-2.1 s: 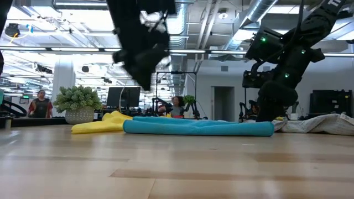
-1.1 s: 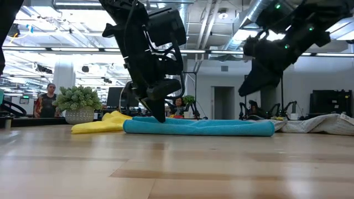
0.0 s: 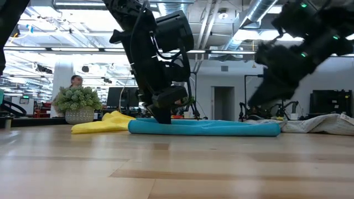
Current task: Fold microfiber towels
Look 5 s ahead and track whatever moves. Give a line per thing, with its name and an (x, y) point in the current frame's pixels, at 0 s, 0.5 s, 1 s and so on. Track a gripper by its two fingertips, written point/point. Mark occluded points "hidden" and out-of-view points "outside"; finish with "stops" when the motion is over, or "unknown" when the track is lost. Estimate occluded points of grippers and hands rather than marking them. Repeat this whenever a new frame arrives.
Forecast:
blue microfiber towel: (203, 128) (203, 128) (202, 128) (202, 128) (203, 129) (202, 129) (201, 129) (200, 129) (199, 129) (206, 129) (214, 130)
robot's left gripper: (168, 128)/(169, 128) (170, 125)/(170, 125) (199, 90)/(199, 90) (188, 111)/(188, 111) (169, 127)/(169, 127) (171, 125)/(171, 125) (179, 87)/(179, 87) (159, 134)/(159, 134) (160, 100)/(160, 100) (150, 136)/(150, 136) (161, 133)/(161, 133)
robot's right gripper: (250, 104)/(251, 107) (270, 132)/(270, 133) (248, 106)/(249, 109) (243, 112)/(247, 113) (245, 124)/(248, 125) (216, 103)/(220, 103) (219, 131)/(224, 131) (218, 131)/(222, 130) (216, 124)/(220, 124) (214, 111)/(218, 112) (226, 132)/(230, 132)

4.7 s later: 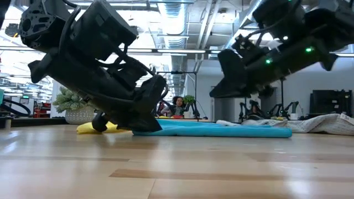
blue microfiber towel: (211, 129) (215, 130) (220, 131) (226, 131) (235, 132) (241, 132) (243, 130) (239, 125) (235, 120) (226, 116) (223, 116)
robot's left gripper: (157, 135)/(157, 135) (172, 119)/(172, 119) (167, 117)/(167, 117) (167, 131)/(167, 131) (175, 132)/(175, 132) (177, 131)/(177, 131) (182, 119)/(182, 119) (224, 103)/(224, 103) (233, 114)/(233, 114) (199, 74)/(199, 74) (214, 111)/(214, 111)
robot's right gripper: (211, 94)/(216, 96) (230, 138)/(235, 138) (230, 137)/(234, 137) (249, 100)/(253, 104) (309, 111)/(330, 119) (296, 132)/(322, 141) (315, 134)/(317, 135) (316, 128)/(318, 129) (291, 93)/(293, 94) (257, 81)/(259, 82) (259, 82)/(261, 83)

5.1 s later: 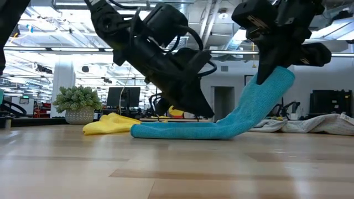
blue microfiber towel: (223, 116) (225, 117) (229, 116) (217, 114) (206, 111) (198, 114) (196, 114) (193, 114) (188, 116) (184, 119) (181, 122)
robot's left gripper: (213, 114)/(213, 114) (220, 124)/(220, 124) (222, 123)/(222, 123) (209, 93)/(209, 93) (147, 111)/(147, 111) (145, 132)/(145, 132) (157, 132)/(157, 132) (159, 130)/(159, 130) (162, 127)/(162, 127) (162, 126)/(162, 126) (166, 122)/(166, 122)
robot's right gripper: (259, 82)/(261, 83) (261, 83)/(263, 84) (260, 83)/(263, 84) (259, 82)/(261, 83) (243, 75)/(245, 76) (227, 79)/(229, 81) (213, 73)/(215, 75) (208, 76)/(210, 78) (195, 87)/(200, 92) (181, 88)/(192, 99) (180, 77)/(193, 92)

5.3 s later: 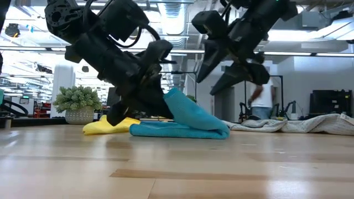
blue microfiber towel: (184, 121) (185, 120) (184, 119) (183, 119) (176, 119) (167, 119) (165, 125) stops
robot's left gripper: (174, 115)/(174, 115) (179, 110)/(179, 110) (181, 99)/(181, 99) (175, 103)/(175, 103) (176, 91)/(176, 91) (160, 91)/(160, 91) (141, 66)/(141, 66) (138, 79)/(139, 78) (139, 110)/(159, 90) (131, 124)/(154, 103) (146, 127)/(165, 107)
robot's right gripper: (199, 80)/(213, 93) (201, 81)/(216, 94) (193, 75)/(206, 88) (181, 86)/(195, 99) (165, 89)/(179, 101) (157, 85)/(170, 98) (166, 71)/(177, 84) (218, 84)/(228, 90) (234, 77)/(243, 82) (233, 77)/(241, 82) (231, 76)/(239, 81)

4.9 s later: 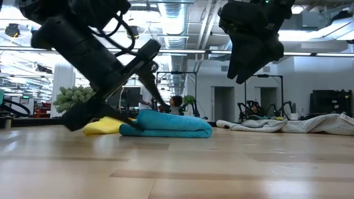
blue microfiber towel: (166, 125) (167, 124) (168, 116) (146, 121) (144, 122) (145, 122) (145, 122) (144, 123) stops
robot's left gripper: (144, 128)/(164, 107) (152, 122)/(163, 109) (167, 92)/(167, 92) (133, 104)/(133, 104) (124, 110)/(124, 110) (126, 109)/(126, 109) (130, 108)/(131, 107) (117, 115)/(128, 109) (125, 73)/(130, 68) (138, 118)/(138, 118) (128, 131)/(128, 131)
robot's right gripper: (231, 76)/(239, 81) (231, 76)/(239, 81) (231, 76)/(239, 81) (205, 73)/(215, 82) (173, 98)/(182, 103) (172, 96)/(179, 101) (184, 127)/(191, 130) (184, 128)/(191, 130) (184, 128)/(191, 130) (182, 127)/(190, 130) (179, 86)/(185, 91)

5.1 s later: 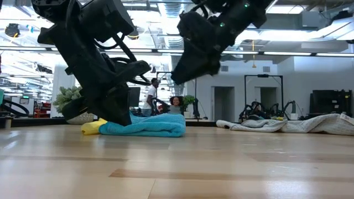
blue microfiber towel: (143, 125) (144, 126) (143, 126) (144, 121) (144, 108) hidden hidden hidden hidden hidden hidden
robot's left gripper: (128, 131)/(128, 131) (128, 132)/(128, 132) (128, 132)/(128, 132) (133, 116)/(133, 116) (114, 28)/(114, 28) (86, 12)/(86, 12) outside outside (78, 1)/(78, 1) (79, 3)/(79, 3) (81, 7)/(81, 7)
robot's right gripper: (174, 78)/(178, 82) (160, 104)/(162, 106) (160, 138)/(165, 139) (163, 138)/(164, 139) (157, 95)/(157, 96) outside outside outside outside outside outside

